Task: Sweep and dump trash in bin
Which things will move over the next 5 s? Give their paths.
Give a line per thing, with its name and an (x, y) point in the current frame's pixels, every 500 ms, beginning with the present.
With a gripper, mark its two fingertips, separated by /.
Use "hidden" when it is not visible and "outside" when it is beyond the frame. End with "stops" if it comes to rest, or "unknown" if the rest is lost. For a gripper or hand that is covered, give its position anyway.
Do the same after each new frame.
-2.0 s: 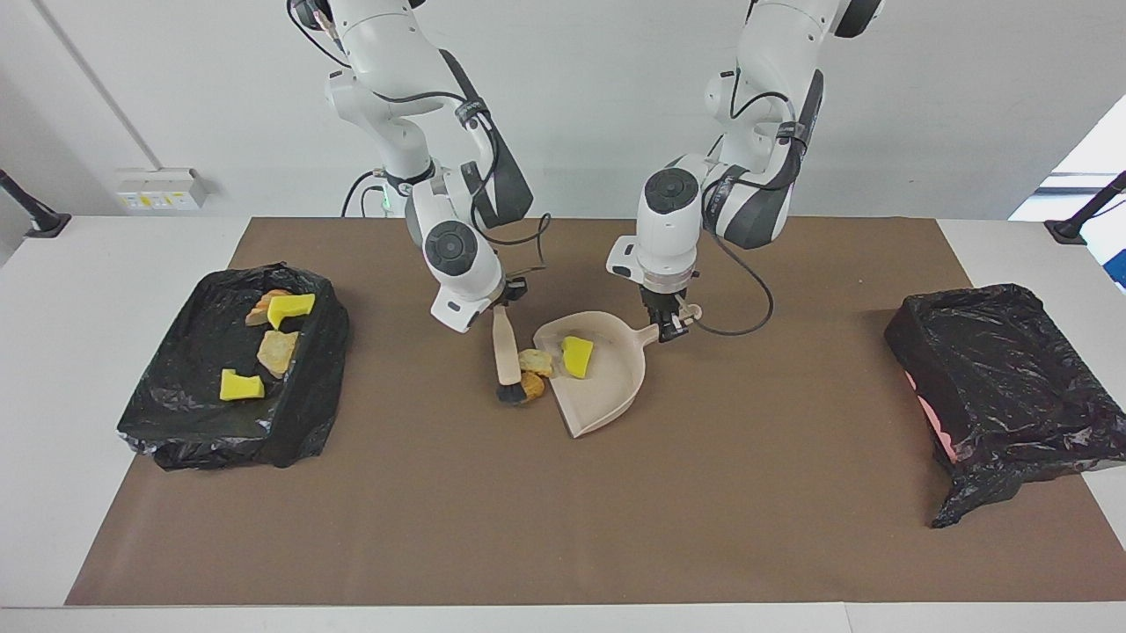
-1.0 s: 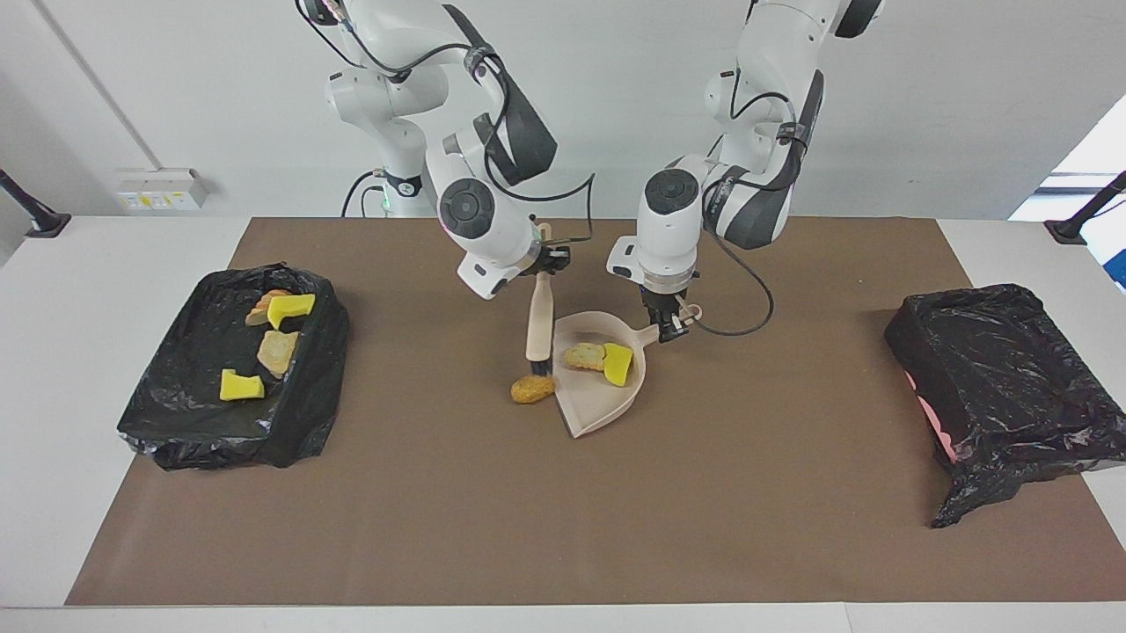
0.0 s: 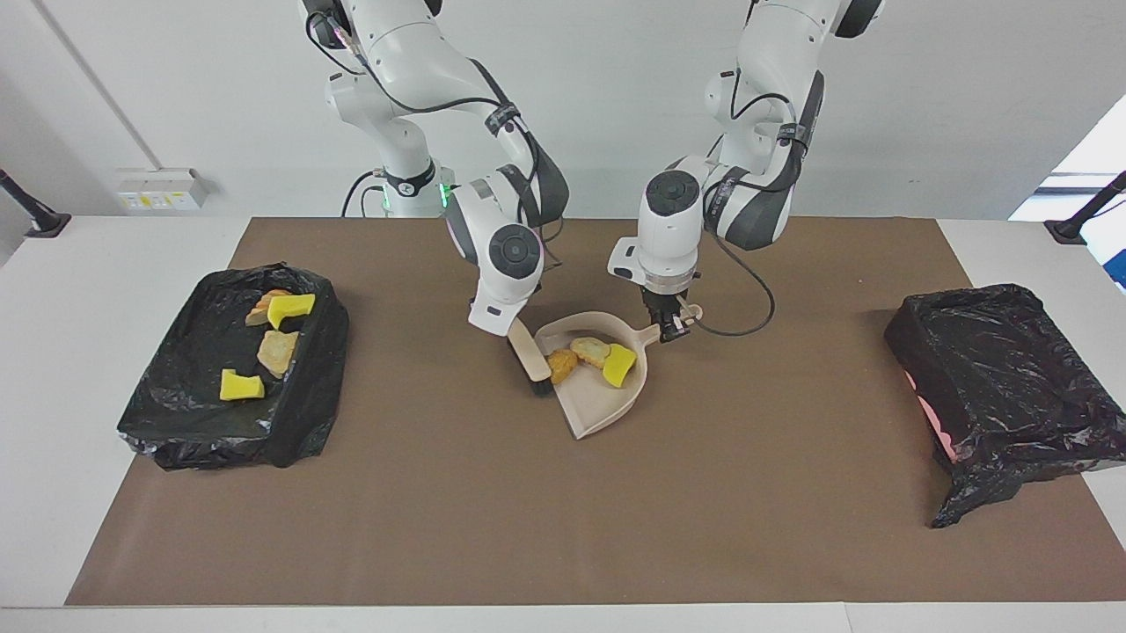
wooden-handled brush: (524, 348) (512, 297) (544, 254) stops
beige dustpan: (598, 369) (607, 368) (661, 376) (717, 372) (820, 355) (985, 333) (1043, 334) (1078, 322) (1086, 309) (1110, 285) (1088, 281)
yellow sponge piece: (619, 364) (626, 367) (678, 378) (739, 374) (842, 356) (1008, 329) (1069, 331) (1056, 332) (1061, 323) (1076, 305) (1015, 317)
pale bread piece: (591, 350) (613, 341) (666, 349) (722, 344) (817, 328) (972, 306) (1030, 306) (1016, 309) (978, 330) stops
orange-brown nugget: (561, 366) (590, 359) (641, 367) (698, 362) (797, 347) (958, 326) (1006, 329) (975, 340) (938, 329) stops
robot's left gripper: (657, 329)/(665, 341) (667, 333)/(674, 346) (725, 346)/(731, 360) (818, 334)/(828, 349) (940, 312)/(955, 326) (1050, 278)/(1069, 289) outside outside outside outside outside
robot's right gripper: (529, 292)/(540, 289) (508, 256)/(521, 256) (538, 216)/(550, 216) (547, 213)/(558, 213) (544, 218)/(559, 218) (540, 222)/(575, 221) (493, 259)/(539, 262) (422, 278)/(474, 287) (345, 244)/(404, 255) (290, 196)/(350, 210) (215, 159)/(276, 171)

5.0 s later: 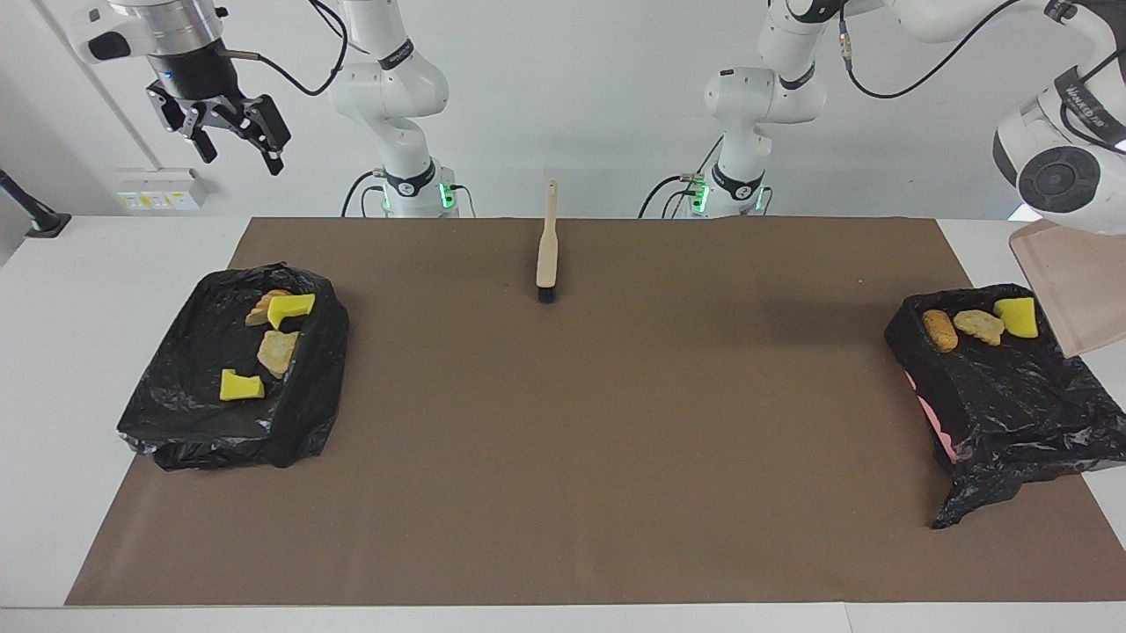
beige dustpan: (1087, 281) (1098, 276) (936, 332) (812, 374) (719, 394) (634, 421) (589, 437) stops
robot's left gripper: outside outside (978, 273)/(995, 287) (846, 295)/(865, 303) (693, 324)/(711, 328) (617, 344)/(634, 345) (570, 370)/(586, 370) (565, 373)/(598, 373) (584, 355)/(637, 353) (672, 323)/(729, 322) (790, 257)/(853, 260)

